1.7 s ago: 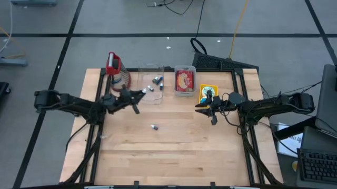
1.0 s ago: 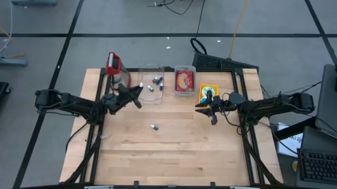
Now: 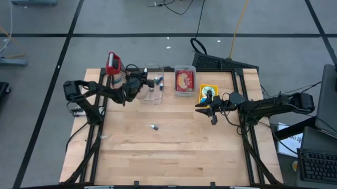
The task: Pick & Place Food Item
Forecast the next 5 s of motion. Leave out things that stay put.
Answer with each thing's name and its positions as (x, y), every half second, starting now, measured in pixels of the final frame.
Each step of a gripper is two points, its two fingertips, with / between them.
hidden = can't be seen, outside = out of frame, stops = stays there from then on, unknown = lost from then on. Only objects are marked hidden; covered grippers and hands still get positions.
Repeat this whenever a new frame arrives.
small green bottle with white cap: (145, 72) (145, 72) (147, 73) (148, 73) (148, 73) (151, 76) stops
robot's left gripper: (145, 72)/(147, 72) (144, 72)/(146, 72) (148, 73)/(150, 73) (148, 73)/(149, 73) (148, 73)/(149, 74) (147, 73)/(152, 75) (160, 85)/(163, 90) (160, 123)/(160, 130) (160, 126)/(161, 132) (158, 138)/(158, 143) (152, 142)/(152, 148)

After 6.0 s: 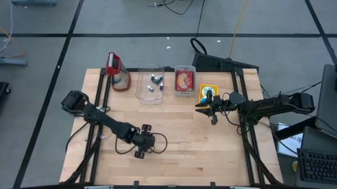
robot's left gripper: (152, 140)/(150, 147) (149, 138)/(148, 144) (146, 128)/(146, 135) (128, 132)/(134, 135) (131, 135)/(137, 137) (128, 133)/(135, 135) (128, 131)/(134, 133) (127, 130)/(133, 132) (130, 132)/(136, 134) (134, 131)/(137, 132) (150, 127)/(152, 128)

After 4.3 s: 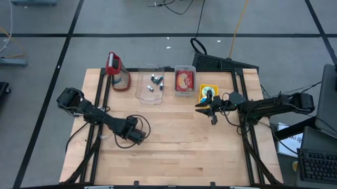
robot's left gripper: (132, 131)/(136, 133) (144, 129)/(145, 129) (157, 120)/(158, 121) (163, 96)/(164, 97) (155, 85)/(156, 86) (153, 83)/(154, 84) (152, 83)/(156, 84) (155, 86)/(157, 89) (141, 96)/(139, 102) (133, 102)/(132, 109) (131, 109)/(129, 117)
robot's right gripper: (195, 109)/(195, 106) (195, 109)/(195, 106) (195, 109)/(195, 106) (195, 109)/(195, 106) (195, 110)/(195, 106) (195, 110)/(195, 106) (195, 110)/(195, 106) (195, 110)/(195, 106) (199, 107)/(199, 104) (207, 102)/(206, 99) (212, 100)/(212, 96)

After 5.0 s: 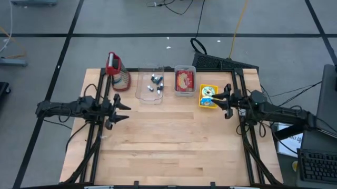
robot's right gripper: (212, 100)/(212, 96) (216, 98)/(217, 94) (222, 100)/(221, 97) (221, 102)/(221, 99) (215, 106)/(214, 103) (212, 113)/(211, 109) stops

